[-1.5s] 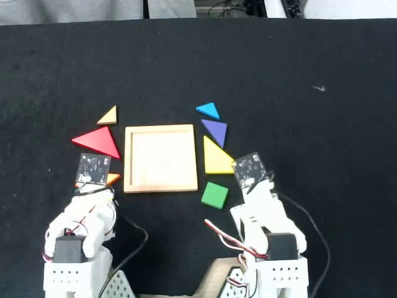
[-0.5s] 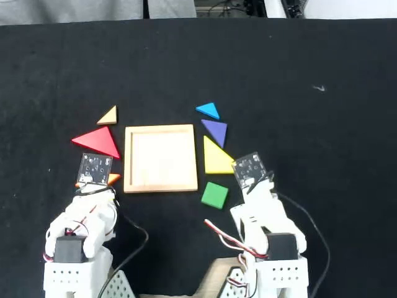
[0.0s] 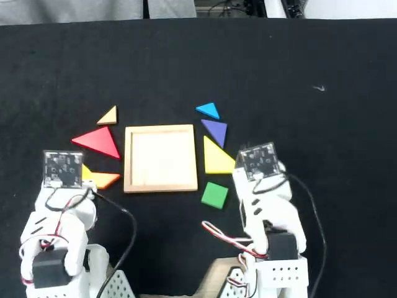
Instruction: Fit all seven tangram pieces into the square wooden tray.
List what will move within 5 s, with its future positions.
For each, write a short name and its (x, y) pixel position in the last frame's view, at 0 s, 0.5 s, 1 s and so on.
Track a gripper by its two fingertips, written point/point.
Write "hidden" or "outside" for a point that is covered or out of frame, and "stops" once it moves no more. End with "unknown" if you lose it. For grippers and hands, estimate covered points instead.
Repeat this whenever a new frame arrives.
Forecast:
red large triangle: (100, 142) (100, 142) (100, 142) (100, 142) (100, 142) (100, 142) (100, 142) (99, 142) (98, 142) (92, 143) (86, 144)
left gripper: (77, 169)/(84, 166) (83, 160)/(95, 152) (89, 150)/(107, 138) (95, 143)/(116, 127) (98, 147)/(117, 126) (97, 147)/(116, 126) (96, 149)/(116, 127) (95, 152)/(116, 130) (94, 157)/(115, 137) (87, 155)/(110, 138) (79, 154)/(106, 138)

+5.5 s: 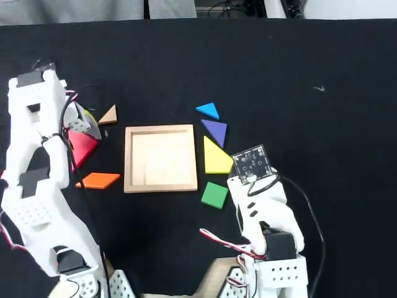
red large triangle: (79, 145) (78, 145) (73, 145) (74, 143) (75, 141) (93, 139) (129, 149) (131, 154) (131, 160) stops
left gripper: (72, 152)/(101, 138) (70, 150)/(102, 136) (70, 148)/(102, 136) (72, 144)/(96, 135) (73, 140)/(90, 134) (92, 134)/(102, 132) (127, 146)/(137, 146) (128, 152)/(137, 152) (128, 159)/(137, 159) (127, 150)/(146, 148) (124, 140)/(147, 137)

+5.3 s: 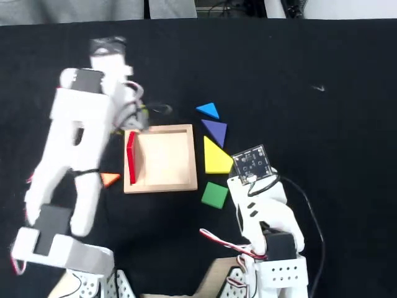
red large triangle: (131, 158) (133, 158) (142, 158) (144, 159) (136, 164) (133, 166) stops
square wooden tray: (160, 158) (160, 158) (160, 158) (160, 158) (155, 163) stops
left gripper: (123, 134)/(146, 130) (126, 145)/(148, 142) (146, 146)/(167, 146) (159, 152)/(179, 152) (149, 150)/(170, 150) (104, 138)/(125, 141) (65, 177)/(84, 171) (60, 196)/(76, 186) (63, 201)/(76, 191) (64, 200)/(78, 189) (66, 199)/(80, 188)
right gripper: (234, 168)/(242, 165) (234, 168)/(242, 165) (234, 168)/(242, 165) (234, 168)/(242, 165) (234, 169)/(241, 166) (233, 169)/(241, 166) (233, 171)/(241, 168) (214, 174)/(225, 164) (201, 175)/(215, 161) (203, 175)/(218, 158) (205, 174)/(222, 156)

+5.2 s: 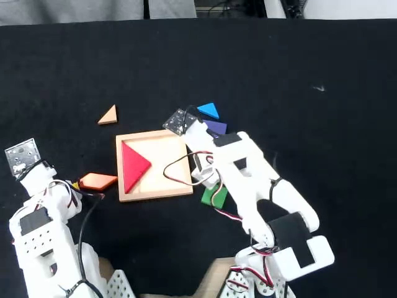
yellow large triangle: hidden hidden hidden (214, 157) (217, 155) (203, 158) (180, 166) (156, 173) (150, 179) (153, 182) (155, 187)
left gripper: (66, 199)/(81, 188) (66, 199)/(81, 188) (66, 199)/(81, 188) (66, 199)/(81, 188) (66, 199)/(81, 188) (62, 202)/(76, 191) (55, 208)/(68, 196) (48, 214)/(61, 202) (52, 212)/(64, 199) stops
right gripper: (206, 174)/(223, 155) (206, 172)/(223, 154) (205, 166)/(222, 151) (210, 162)/(223, 151) (213, 159)/(223, 151) (202, 162)/(208, 155) (180, 170)/(183, 162) (159, 179)/(158, 169) (154, 184)/(153, 174) (158, 186)/(156, 176) (160, 191)/(157, 181)

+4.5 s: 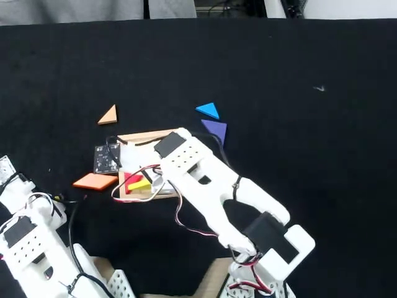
yellow large triangle: (153, 182) (155, 187) (155, 189) (157, 187) (158, 186) (158, 186) (157, 186) (156, 189) stops
square wooden tray: (154, 164) (157, 167) (158, 169) (158, 169) (158, 169) (158, 169) (158, 169) stops
right gripper: (158, 186)/(156, 176) (160, 191)/(157, 181) (161, 194)/(157, 180) (163, 192)/(158, 176) (163, 184)/(161, 167) (165, 170)/(169, 156) (163, 175)/(169, 162) (174, 163)/(180, 150) (185, 155)/(194, 142) (197, 148)/(208, 136) (209, 142)/(223, 130)

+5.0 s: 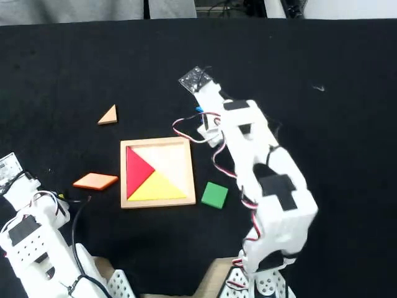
purple medium triangle: hidden (219, 130) (210, 135) (181, 152) (176, 157) (176, 155) (176, 154) hidden hidden hidden (176, 151)
right gripper: (210, 142)/(224, 129) (213, 136)/(224, 126) (204, 139)/(214, 131) (175, 157)/(184, 148) (170, 163)/(179, 154) (168, 161)/(178, 151) (166, 161)/(177, 151) (163, 166)/(175, 153) (166, 166)/(177, 154) (181, 172)/(193, 160) (211, 194)/(223, 183)

